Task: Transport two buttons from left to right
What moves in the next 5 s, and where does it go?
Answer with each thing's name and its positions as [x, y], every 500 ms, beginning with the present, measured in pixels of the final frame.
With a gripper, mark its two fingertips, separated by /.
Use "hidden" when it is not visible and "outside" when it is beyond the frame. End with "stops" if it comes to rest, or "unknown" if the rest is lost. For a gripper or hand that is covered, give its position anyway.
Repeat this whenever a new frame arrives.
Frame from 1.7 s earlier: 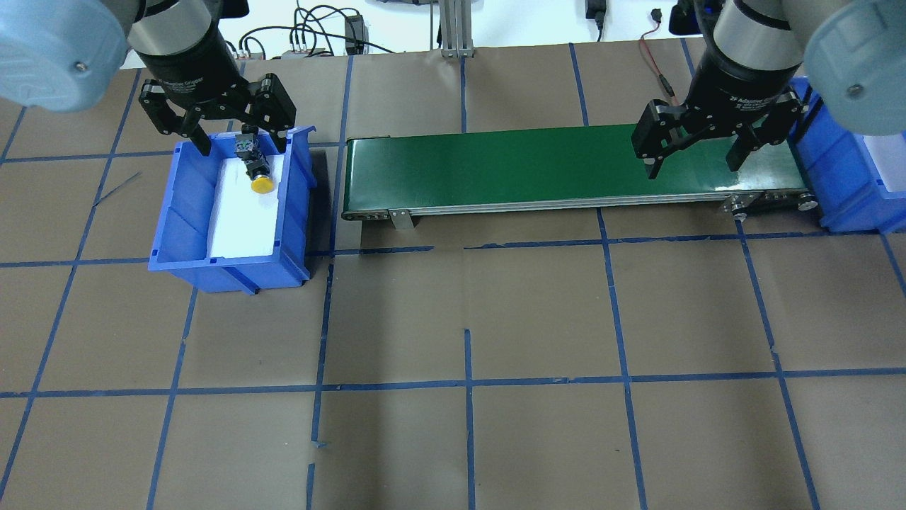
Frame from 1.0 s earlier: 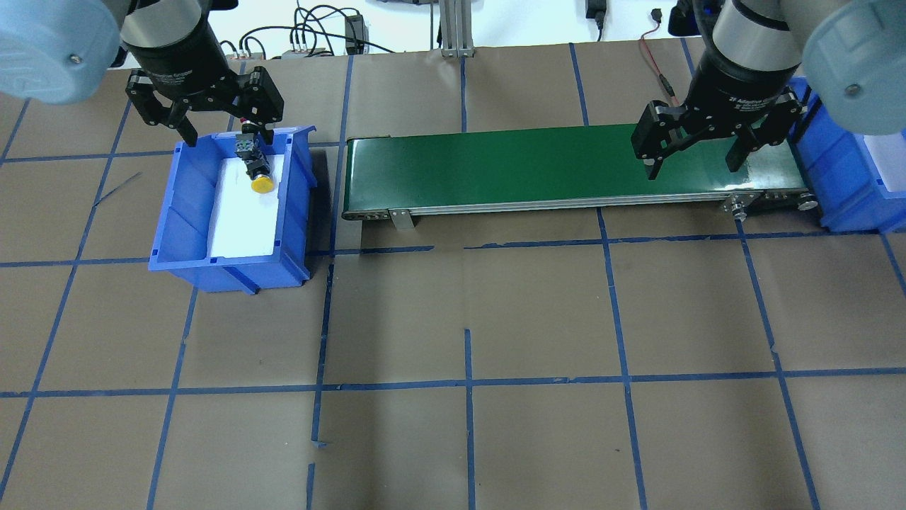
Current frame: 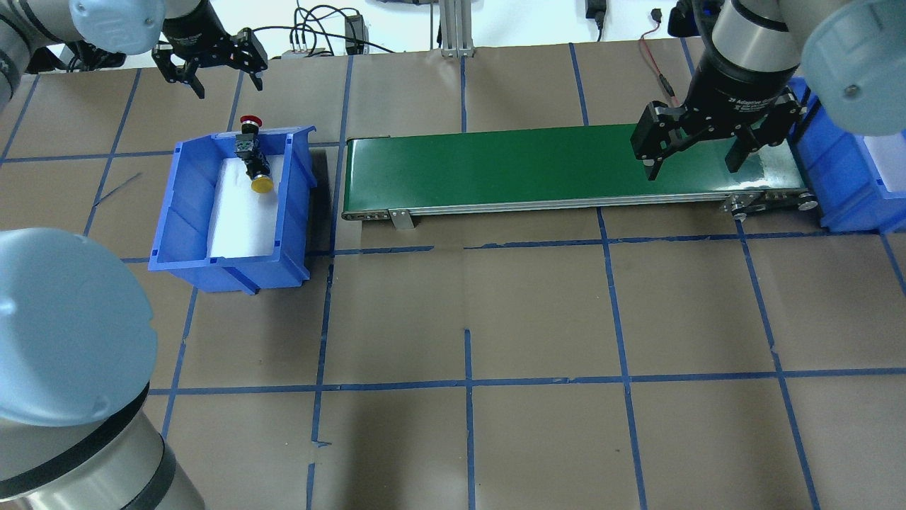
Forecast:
red push button: [248, 137] [248, 137] [248, 137] [248, 137] [247, 137] [238, 128] [247, 106] [304, 107] [388, 124] [404, 136] [412, 145]
robot's left gripper: [204, 94]/[257, 86] [220, 107]/[269, 102] [216, 125]/[261, 122] [222, 133]/[267, 130] [228, 135]/[262, 133] [233, 127]/[249, 127] [228, 98]/[247, 97] [305, 98]/[324, 94] [381, 121]/[399, 116] [393, 133]/[410, 128] [384, 138]/[417, 129]

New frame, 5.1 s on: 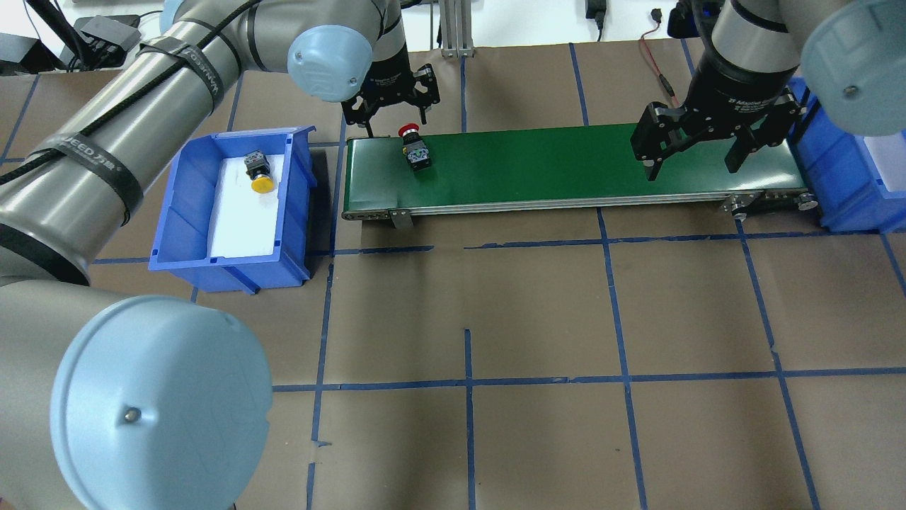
red push button: [415, 147] [422, 147] [429, 146] [437, 146] [445, 145] [451, 144] [458, 144] [465, 144] [473, 144] [479, 144] [485, 144]
yellow push button: [259, 173] [259, 173] [259, 173] [259, 173] [259, 173] [259, 173] [259, 173] [256, 173] [243, 157] [221, 131] [243, 112]
robot's left gripper: [374, 133]/[417, 122] [284, 101]/[335, 94] [203, 106]/[254, 104] [202, 124]/[242, 121] [219, 139]/[256, 135] [229, 149]/[265, 144] [235, 162]/[270, 157] [240, 176]/[272, 170] [237, 162]/[257, 159] [207, 133]/[230, 129] [235, 114]/[259, 109]
robot's right gripper: [651, 176]/[725, 169] [650, 176]/[724, 169] [644, 174]/[717, 169] [635, 170]/[705, 165] [615, 171]/[683, 163] [583, 166]/[646, 157] [540, 164]/[598, 155] [486, 162]/[538, 151] [466, 150]/[515, 140] [468, 162]/[514, 152] [478, 176]/[508, 168]

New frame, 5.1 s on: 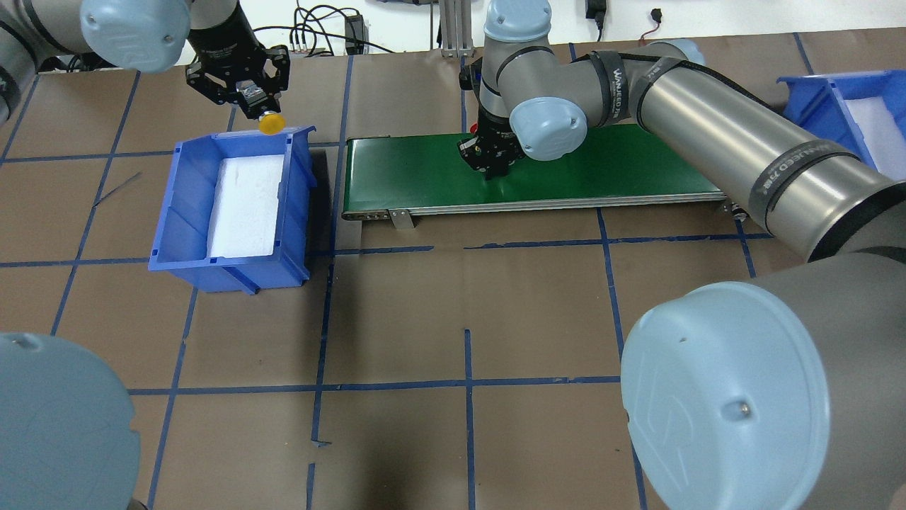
red push button: [487, 144] [495, 143] [503, 142] [509, 142] [518, 141] [525, 140] [534, 135] [594, 106] [722, 86] [856, 93] hidden
yellow push button: [260, 108] [313, 118] [345, 128] [375, 142] [387, 152] [394, 152] [401, 152] [407, 152] [413, 151] [418, 150] [426, 150]
robot's left gripper: [253, 114]/[277, 109] [301, 121]/[324, 116] [338, 131]/[360, 126] [356, 139]/[380, 133] [321, 123]/[373, 113] [240, 107]/[298, 106] [200, 117]/[264, 118] [196, 114]/[260, 114] [184, 115]/[249, 114] [176, 142]/[243, 140] [175, 146]/[242, 143]
robot's right gripper: [486, 177]/[505, 173] [528, 157]/[528, 157] [529, 146]/[551, 140] [518, 147]/[564, 136] [512, 157]/[557, 145] [509, 162]/[553, 151] [523, 156]/[543, 151] [582, 126]/[602, 121] [715, 95]/[737, 89] [876, 122]/[899, 116] outside

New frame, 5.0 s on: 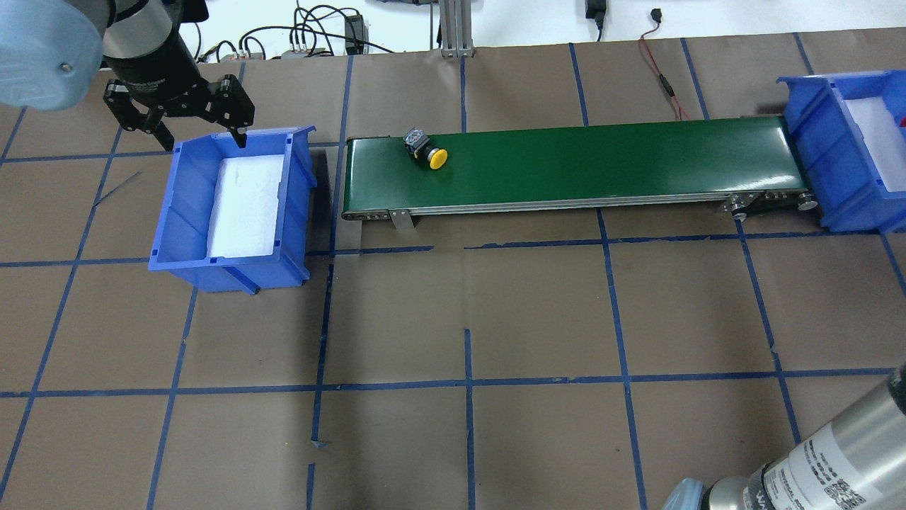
yellow push button: [426, 150] [433, 150] [439, 149] [446, 149] [452, 149] [459, 147] [467, 147] [473, 147] [481, 147] [488, 146] [494, 146]
robot's left gripper: [175, 146]/[242, 143] [167, 147]/[234, 143] [159, 143]/[227, 139] [162, 145]/[229, 141] [161, 146]/[228, 144] [158, 148]/[226, 147] stops
robot's right gripper: outside outside [899, 170]/outside [886, 178]/outside [884, 179]/[905, 177] [886, 175]/outside [905, 139]/outside [857, 78]/[899, 66] [718, 59]/[759, 36] [601, 68]/[634, 40] [522, 112]/[549, 83]

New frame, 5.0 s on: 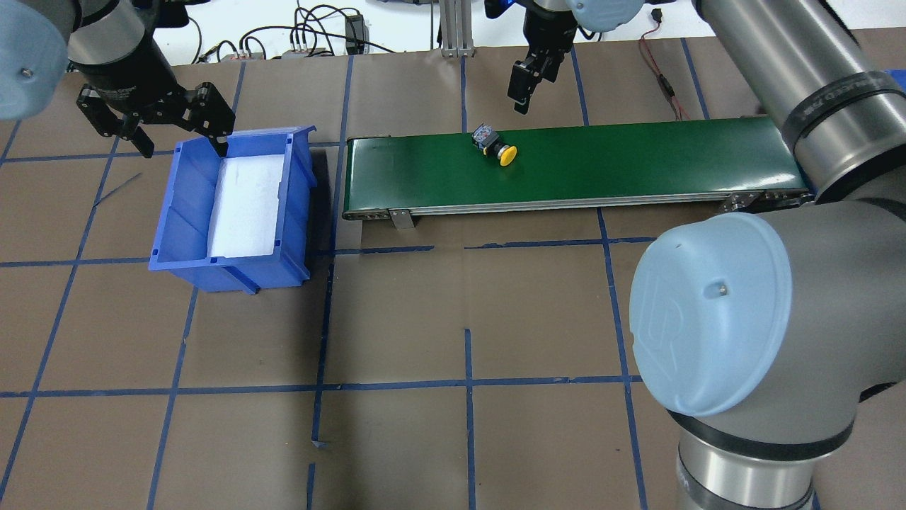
yellow push button: [494, 146] [502, 146] [510, 146] [546, 127] [611, 88] [676, 50] [765, 59] [853, 69] [891, 88] [878, 102] [869, 102]
robot's left gripper: [155, 153]/[223, 152] [157, 153]/[225, 152] [161, 155]/[228, 154] [164, 156]/[230, 156] [159, 149]/[226, 148] [165, 146]/[231, 143] [168, 151]/[234, 149] [169, 153]/[235, 150] [171, 154]/[236, 151] stops
robot's right gripper: [522, 112]/[549, 83] [504, 149]/[529, 121] [504, 161]/[526, 135] [510, 159]/[521, 146] [553, 117]/[562, 108] [673, 62]/[686, 53] [812, 60]/[826, 53] [897, 82]/outside [897, 99]/outside [878, 109]/[893, 105] [869, 107]/[883, 102]

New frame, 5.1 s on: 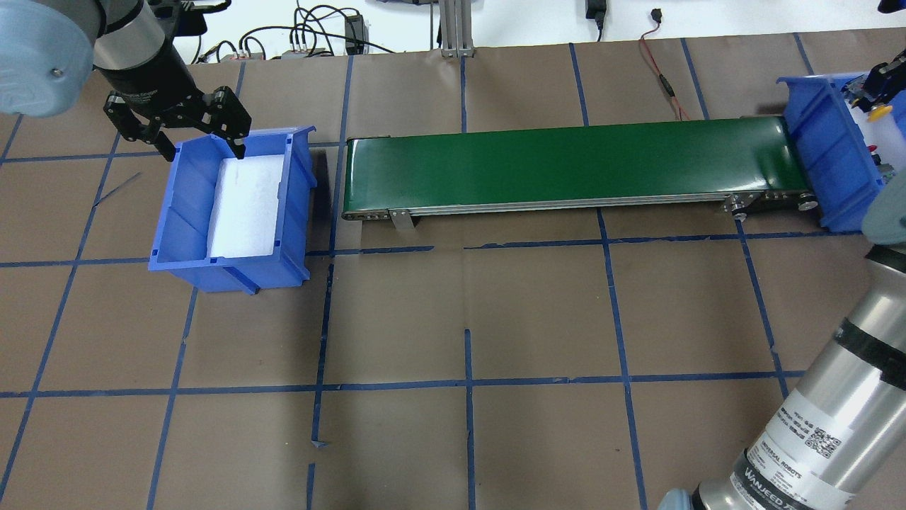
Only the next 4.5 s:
yellow push button: [866, 102] [867, 119] [868, 127] stops
robot's left gripper: [177, 157]/[241, 154] [178, 155]/[241, 152] [178, 153]/[241, 150] [176, 150]/[240, 148] [177, 151]/[241, 148] [177, 151]/[240, 148] [178, 154]/[241, 151] [178, 156]/[242, 154] [176, 157]/[241, 154] [187, 161]/[260, 154]
robot's right gripper: [867, 107]/[881, 103] [859, 113]/[875, 108] [858, 111]/[881, 104] [860, 69]/[895, 56] [801, 27]/[840, 7] [682, 21]/[726, 4] [632, 72]/[686, 56] [639, 141]/[701, 128] [645, 145]/[714, 135] [638, 146]/[711, 137]

